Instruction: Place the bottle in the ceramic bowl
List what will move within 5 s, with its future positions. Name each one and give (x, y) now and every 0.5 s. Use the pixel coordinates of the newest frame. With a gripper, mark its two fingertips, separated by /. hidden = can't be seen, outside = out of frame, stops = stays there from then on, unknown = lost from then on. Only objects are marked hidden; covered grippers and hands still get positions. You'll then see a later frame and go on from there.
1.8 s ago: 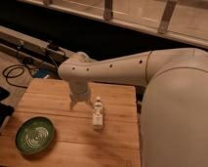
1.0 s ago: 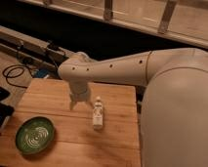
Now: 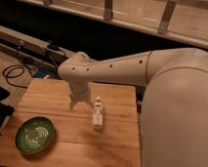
small white plastic bottle: (98, 114) (98, 114) (98, 114) (98, 114) (98, 114) (97, 114) (97, 115) (95, 115) (91, 109) (81, 111) (71, 119)
robot's right gripper: (73, 109)/(93, 107) (73, 108)/(94, 105) (83, 102)/(102, 101) (86, 105)/(104, 105) (85, 105)/(103, 105) (90, 109)/(107, 110) (90, 114)/(104, 116) (93, 116)/(96, 116) (92, 110)/(93, 110) (79, 108)/(80, 108) (69, 121)/(70, 120)

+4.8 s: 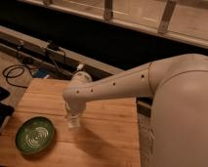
small white plastic bottle: (73, 116) (68, 123) (62, 130) (57, 135) (56, 134) (46, 130) (30, 132) (27, 132) stops
robot's right gripper: (73, 115)/(75, 114) (61, 130)/(62, 130) (57, 134)/(59, 134) (57, 134)/(59, 134) (57, 132)/(58, 131) (48, 126)/(49, 125) (28, 130)/(32, 128) (26, 131)/(30, 129) stops

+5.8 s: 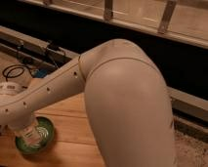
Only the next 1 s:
robot's right gripper: (24, 132)/(31, 128) (16, 138)/(39, 122) (13, 140)/(41, 121)

